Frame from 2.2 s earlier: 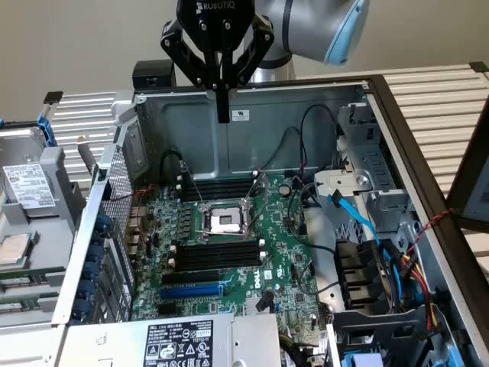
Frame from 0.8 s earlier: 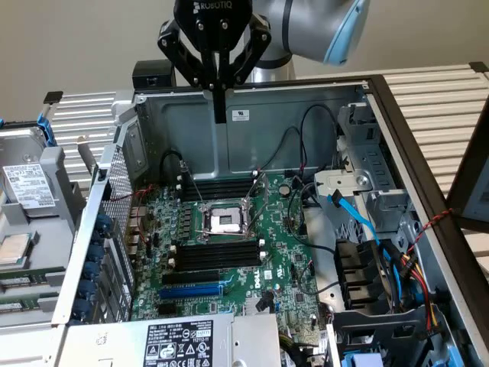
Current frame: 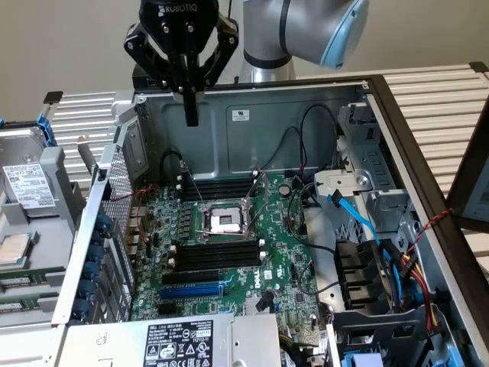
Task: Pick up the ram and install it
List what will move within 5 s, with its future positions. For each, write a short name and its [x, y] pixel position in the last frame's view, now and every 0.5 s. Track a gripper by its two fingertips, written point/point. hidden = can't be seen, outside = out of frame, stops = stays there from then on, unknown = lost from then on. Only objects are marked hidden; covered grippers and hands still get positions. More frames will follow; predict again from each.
black Robotiq gripper: [189, 125]/[196, 125] [171, 128]/[178, 128] [153, 131]/[160, 131] [135, 134]/[142, 134] [117, 137]/[124, 136] [100, 142]/[106, 141] [83, 148]/[89, 147] [66, 154]/[72, 153] [50, 159]/[56, 158] [33, 164]/[39, 163] [17, 168]/[23, 167]

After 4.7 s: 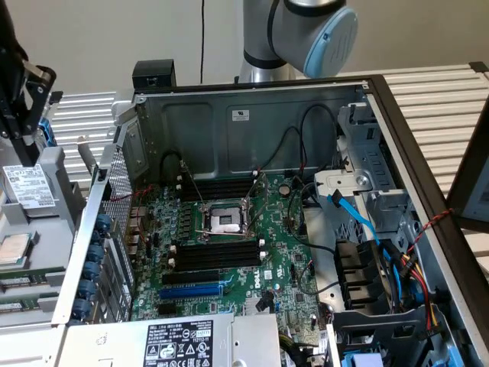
black Robotiq gripper: [26, 166]/[32, 165] [11, 170]/[17, 169] [2, 172]/[8, 171] outside outside outside outside outside outside outside outside

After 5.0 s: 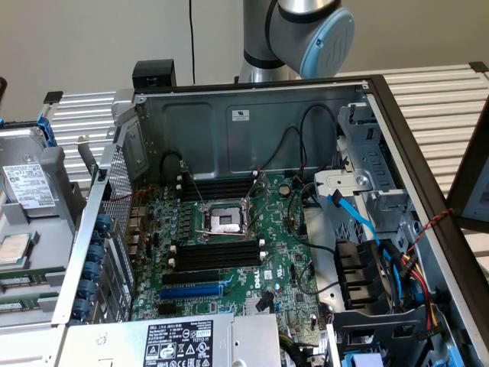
black Robotiq gripper: outside outside outside outside outside outside outside [0, 218]/[4, 201] [0, 222]/[9, 203] [0, 226]/[14, 205] [0, 228]/[15, 207]

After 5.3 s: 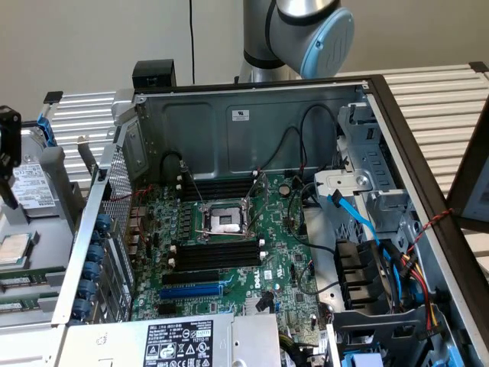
black Robotiq gripper: [0, 229]/[15, 208] [0, 234]/[16, 212] [1, 238]/[16, 216] [2, 242]/[16, 220] [3, 246]/[17, 224] [5, 251]/[17, 228] [5, 255]/[17, 232] [5, 259]/[16, 236] [6, 263]/[16, 240] [6, 267]/[16, 244] [9, 272]/[19, 249]

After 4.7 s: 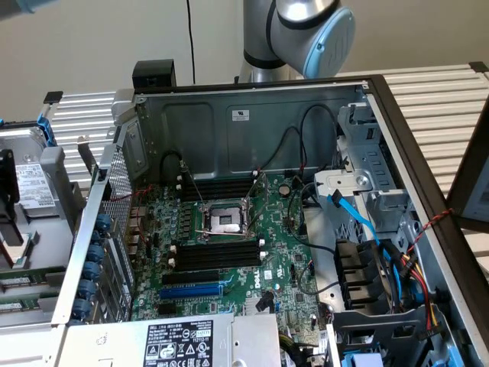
black Robotiq gripper: [7, 268]/[17, 245] [10, 275]/[20, 251] [13, 283]/[22, 259] [16, 290]/[24, 265] [17, 296]/[26, 272] [19, 300]/[27, 276] [22, 304]/[29, 280] [24, 307]/[30, 284] [25, 308]/[31, 286] stops

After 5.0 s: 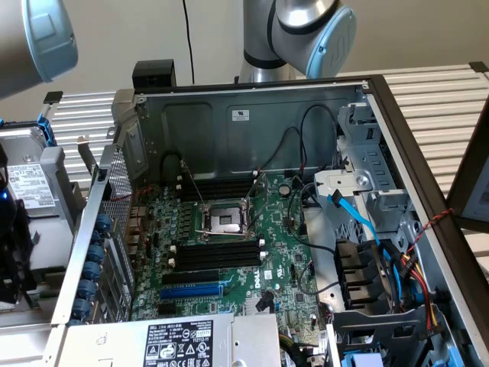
black Robotiq gripper: [25, 309]/[31, 288] [25, 308]/[31, 289] [25, 308]/[31, 290] [25, 308]/[31, 292] [26, 306]/[30, 296] [27, 305]/[29, 299] [27, 304]/[28, 300] [27, 304]/[28, 300] [27, 304]/[28, 300] [26, 302]/[27, 298] [24, 297]/[25, 293]

